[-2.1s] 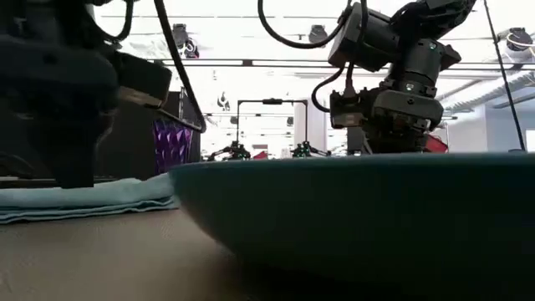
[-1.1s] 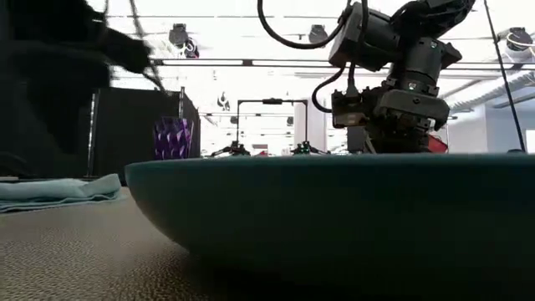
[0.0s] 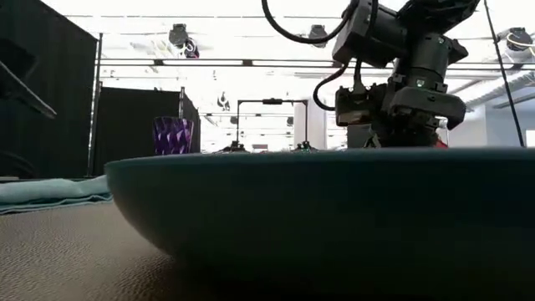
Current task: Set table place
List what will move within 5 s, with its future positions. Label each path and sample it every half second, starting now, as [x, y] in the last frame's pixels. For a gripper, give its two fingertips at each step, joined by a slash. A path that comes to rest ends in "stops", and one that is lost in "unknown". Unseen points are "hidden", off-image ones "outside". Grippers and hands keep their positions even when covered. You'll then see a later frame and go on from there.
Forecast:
teal shallow bowl: [343, 216] [341, 216] [340, 215] [350, 215] [355, 215] stops
left gripper: outside outside outside outside [148, 66]/[144, 64] outside [245, 54]/[240, 54] [248, 66]/[242, 72] [253, 86]/[245, 100] [257, 107]/[247, 129] [256, 140]/[236, 155]
right gripper: [400, 205]/[391, 203] [401, 205]/[393, 203] [401, 204]/[393, 202] [381, 174]/[375, 171] [381, 137]/[376, 134] [410, 92]/[405, 88] [423, 60]/[418, 55] [421, 52]/[416, 45] [418, 54]/[413, 46] [415, 56]/[410, 46] [413, 54]/[408, 42]

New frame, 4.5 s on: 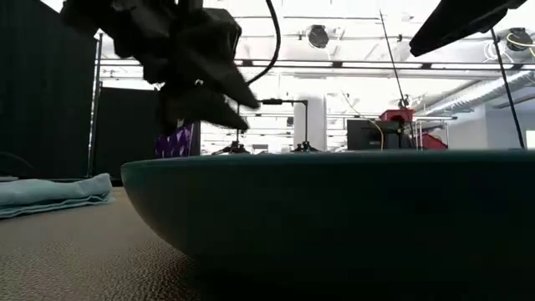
teal shallow bowl: [355, 215] [355, 215] [356, 199] [328, 129] [202, 96] [209, 52] [234, 55] [234, 115] [251, 83] [254, 108] [265, 183]
left gripper: [257, 107]/[247, 129] [256, 140]/[236, 155] [245, 167]/[220, 177] [205, 171]/[189, 182] outside [209, 75]/[201, 82] [219, 71]/[211, 77] [234, 125]/[224, 130] [234, 115]/[225, 121] [238, 125]/[229, 130] [245, 151]/[240, 159]
right gripper: [415, 56]/[410, 46] [413, 54]/[408, 42] [411, 52]/[406, 38] [409, 50]/[404, 34] outside [409, 54]/[404, 47] [409, 55]/[404, 47] [403, 57]/[399, 47] outside outside [400, 62]/[395, 52]

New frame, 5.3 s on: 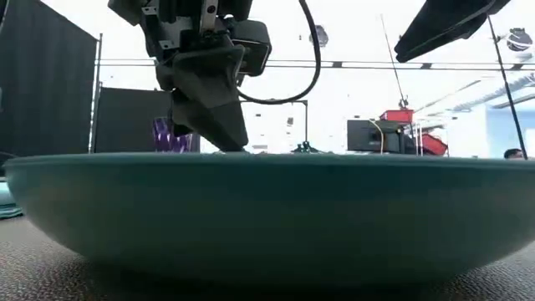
iridescent fork: hidden hidden hidden hidden hidden hidden hidden hidden hidden [349, 70] [343, 89]
left gripper: [247, 144]/[248, 156] [222, 100]/[220, 106] [197, 56]/[191, 56] [212, 61]/[207, 61] [227, 65]/[223, 66] [233, 68]/[229, 70] [234, 70]/[230, 72] [234, 70]/[230, 72] [234, 70]/[230, 72] [247, 50]/[243, 55] [258, 51]/[247, 56]
right gripper: [400, 62]/[395, 52] [383, 82]/[378, 76] [366, 103]/[362, 100] [393, 136]/[387, 134] [420, 169]/[412, 167] [429, 185]/[419, 183] [425, 190]/[414, 188] [421, 190]/[414, 188] [418, 168]/[413, 166] [398, 101]/[393, 98] [391, 104]/[386, 101]

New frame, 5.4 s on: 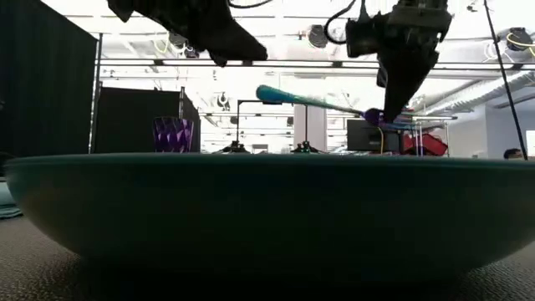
iridescent fork: [336, 108] [331, 108] [327, 105] [308, 94] [318, 102] [315, 100] [319, 101] [296, 68] [273, 34] [255, 8] hidden
left gripper: [267, 57]/[249, 61] [264, 80]/[249, 83] [262, 81]/[248, 85] [260, 106]/[243, 102] [267, 82]/[257, 92] [262, 97]/[256, 94] [265, 94]/[262, 92] [248, 65]/[245, 63] [230, 36]/[228, 33] [217, 13]/[214, 10] outside
right gripper: [390, 122]/[385, 119] [382, 124]/[378, 120] [375, 121]/[370, 117] [352, 113]/[348, 109] [364, 119]/[360, 115] [362, 118]/[358, 114] [366, 118]/[362, 114] [375, 104]/[371, 99] [384, 90]/[379, 85] [391, 79]/[386, 74] outside

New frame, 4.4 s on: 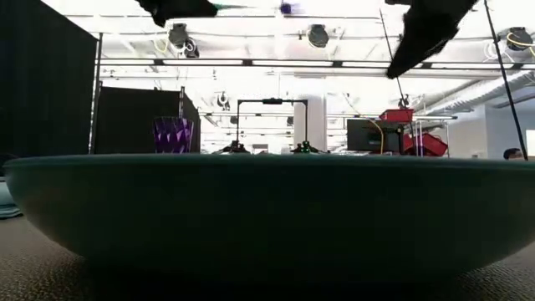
iridescent fork: [255, 8] hidden hidden hidden hidden hidden [249, 15] [260, 20] [265, 27] [263, 35] [250, 35]
left gripper: [217, 13]/[214, 10] outside outside [247, 0]/[242, 0] [251, 0]/[247, 0] [254, 0]/[250, 0] [250, 10]/[253, 0] [260, 26]/[266, 8] [266, 26]/[273, 6] [267, 30]/[270, 20] [255, 31]/[256, 24]
right gripper: [391, 79]/[386, 74] outside outside outside outside outside [272, 0]/[274, 0] [275, 0]/[277, 0] [273, 5]/[275, 1] [267, 16]/[266, 10] [276, 34]/[272, 26]

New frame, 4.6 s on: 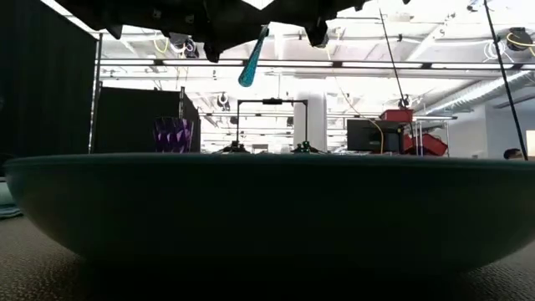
iridescent fork: [262, 37] [247, 34] [233, 31] [218, 28] [138, 51] [59, 73] [59, 86] [56, 118] [56, 136] [56, 148] [55, 159]
left gripper: [267, 32]/[268, 23] [252, 31]/[252, 24] [237, 30]/[237, 25] [222, 29]/[221, 25] [121, 41]/[118, 41] [20, 54]/[15, 57] [7, 75]/[4, 80] outside outside outside outside
right gripper: [266, 18]/[264, 12] [279, 37]/[274, 30] [292, 56]/[284, 48] [305, 75]/[294, 66] [327, 90]/[318, 81] [349, 105]/[343, 95] [356, 105]/[349, 89] [365, 101]/[359, 78] [370, 100]/[366, 73] [373, 100]/[370, 70] [375, 100]/[374, 68]

